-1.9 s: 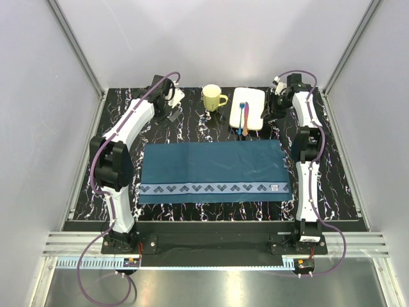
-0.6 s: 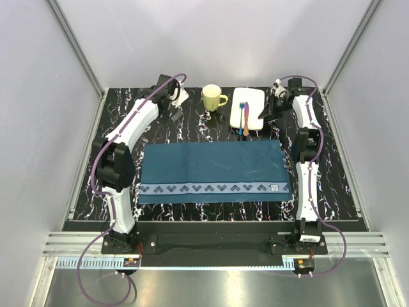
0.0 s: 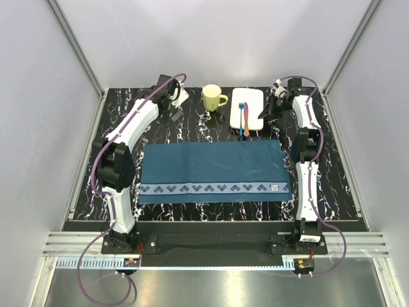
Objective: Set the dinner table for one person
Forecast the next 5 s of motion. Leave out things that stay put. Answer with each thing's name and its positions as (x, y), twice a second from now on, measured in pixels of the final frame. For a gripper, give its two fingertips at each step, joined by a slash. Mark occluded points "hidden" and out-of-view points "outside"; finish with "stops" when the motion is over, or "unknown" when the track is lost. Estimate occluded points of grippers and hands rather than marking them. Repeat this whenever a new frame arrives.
white rectangular plate: (247, 109) (246, 109) (248, 110) (248, 110) (248, 111) (247, 112) (247, 113) (247, 112) (249, 114) (252, 116) (254, 120)
blue fork: (241, 118) (241, 119) (237, 121) (235, 122) (234, 122) (234, 123) (233, 122) (233, 122) (237, 123) (241, 124) (243, 126)
iridescent purple and copper knife: (246, 119) (246, 120) (240, 120) (237, 121) (236, 121) (236, 121) (235, 121) (235, 120) (238, 121) (242, 124) (245, 129)
robot's left gripper: (147, 109)/(161, 125) (147, 109)/(161, 125) (148, 109)/(162, 125) (149, 109)/(164, 125) (151, 109)/(165, 125) (152, 109)/(166, 125) (152, 109)/(165, 126) (153, 108)/(166, 126) (154, 108)/(167, 126) (156, 109)/(168, 126) (158, 109)/(170, 126)
robot's right gripper: (258, 117)/(260, 118) (258, 115)/(259, 115) (261, 113)/(262, 113) (263, 114)/(264, 115) (261, 116)/(262, 116) (260, 115)/(261, 116) (260, 116)/(261, 116) (260, 115)/(260, 116) (262, 114)/(262, 115) (267, 122)/(268, 123) (269, 123)/(270, 123)

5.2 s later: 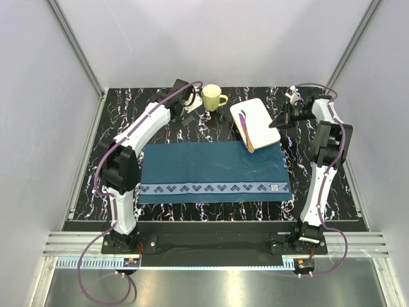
white rectangular plate: (255, 124) (256, 130) (249, 139) (242, 142) (236, 145) (230, 148) (228, 154) stops
blue fork: (244, 129) (247, 136) (241, 146) (236, 151) (231, 155) (226, 159) (225, 166) (225, 165) (226, 161) stops
iridescent purple and copper knife: (246, 133) (248, 140) (242, 151) (238, 155) (234, 159) (230, 162) (229, 168) (230, 167) (232, 164) stops
robot's right gripper: (270, 126)/(271, 126) (271, 130)/(272, 130) (264, 137)/(265, 138) (251, 143)/(252, 143) (247, 138)/(248, 138) (243, 140)/(244, 139) (240, 145)/(240, 145) (241, 144)/(241, 144) (241, 140)/(241, 140) (241, 142)/(241, 141) (239, 142)/(245, 138)

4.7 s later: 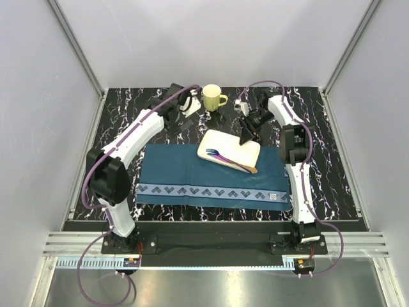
robot's left gripper: (157, 113)/(169, 131) (159, 110)/(172, 128) (167, 122)/(177, 139) (162, 135)/(170, 153) (159, 138)/(166, 156) (160, 148)/(164, 159) (159, 142)/(165, 159) (157, 142)/(165, 158) (156, 141)/(165, 158) (146, 137)/(156, 154) (138, 138)/(147, 155)
robot's right gripper: (240, 144)/(243, 142) (242, 137)/(250, 132) (275, 129)/(286, 128) (275, 157)/(285, 158) (278, 158)/(281, 159) (279, 152)/(281, 153) (279, 154)/(281, 154) (278, 154)/(281, 154) (278, 151)/(280, 150) stops

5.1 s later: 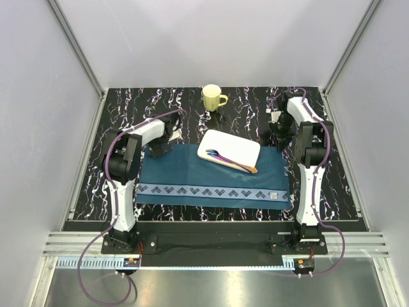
robot's left gripper: (138, 138)/(147, 155) (136, 139)/(145, 156) (136, 135)/(147, 152) (165, 119)/(176, 135) (192, 121)/(207, 127) (198, 128)/(212, 131) (200, 131)/(213, 133) (201, 135)/(212, 137) (204, 139)/(210, 140) (204, 139)/(206, 139) (204, 139)/(205, 139)
robot's right gripper: (279, 151)/(281, 150) (284, 146)/(286, 145) (284, 142)/(292, 141) (274, 132)/(282, 132) (262, 132)/(268, 134) (262, 144)/(267, 147) (259, 146)/(264, 149) (252, 152)/(257, 154) (252, 152)/(256, 155) stops

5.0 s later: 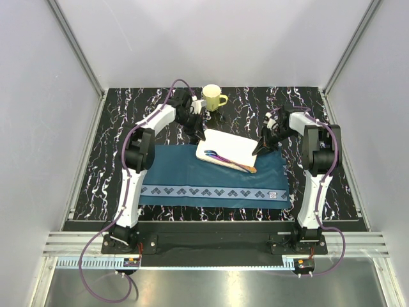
white rectangular plate: (227, 150) (227, 150) (226, 149) (224, 149) (223, 149) (222, 149) (221, 149) (222, 149) (222, 151) (220, 153) (218, 159)
blue fork: (226, 160) (225, 160) (224, 160) (223, 160) (222, 160) (222, 160) (221, 161) (221, 161) (221, 163) (219, 166) (218, 172)
iridescent purple and copper knife: (231, 162) (231, 162) (229, 162) (228, 162) (227, 162) (227, 162) (226, 162) (227, 163) (227, 165) (225, 167) (223, 173)
robot's left gripper: (204, 139)/(205, 139) (204, 139)/(205, 139) (202, 139)/(203, 139) (201, 139)/(202, 139) (200, 138)/(201, 138) (198, 136)/(199, 136) (198, 138)/(198, 138) (198, 138)/(199, 138) (198, 143)/(198, 143) (195, 144)/(195, 144) (191, 151)/(192, 151)
robot's right gripper: (253, 155)/(254, 155) (253, 153)/(253, 153) (252, 152)/(252, 153) (250, 152)/(251, 152) (250, 151)/(250, 151) (249, 151)/(249, 151) (248, 152)/(249, 152) (249, 152)/(249, 152) (249, 154)/(249, 154) (247, 156)/(248, 156) (245, 158)/(246, 158)

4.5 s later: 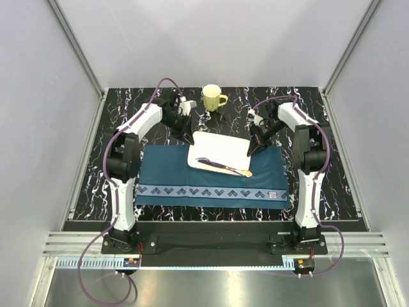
white rectangular plate: (220, 153) (218, 159) (215, 165) (214, 169) stops
blue fork: (219, 166) (218, 172) (216, 179) (216, 183) stops
iridescent purple and copper knife: (225, 168) (223, 173) (222, 179) (220, 183) stops
robot's left gripper: (194, 144)/(195, 144) (191, 151)/(192, 151) (187, 160)/(188, 160) (186, 165)/(187, 165) (186, 165)/(187, 165) (186, 166)/(190, 166) (186, 166)/(191, 166) (187, 166)/(188, 167) (187, 166)/(188, 166) (187, 167)/(194, 167) (187, 167)/(194, 168)
robot's right gripper: (247, 156)/(248, 156) (245, 159)/(246, 159) (243, 166)/(243, 166) (242, 169)/(242, 169) (242, 169)/(242, 169) (240, 170)/(242, 170) (239, 170)/(242, 170) (240, 171)/(243, 172) (240, 172)/(243, 172) (235, 170)/(242, 171) (234, 170)/(242, 171)

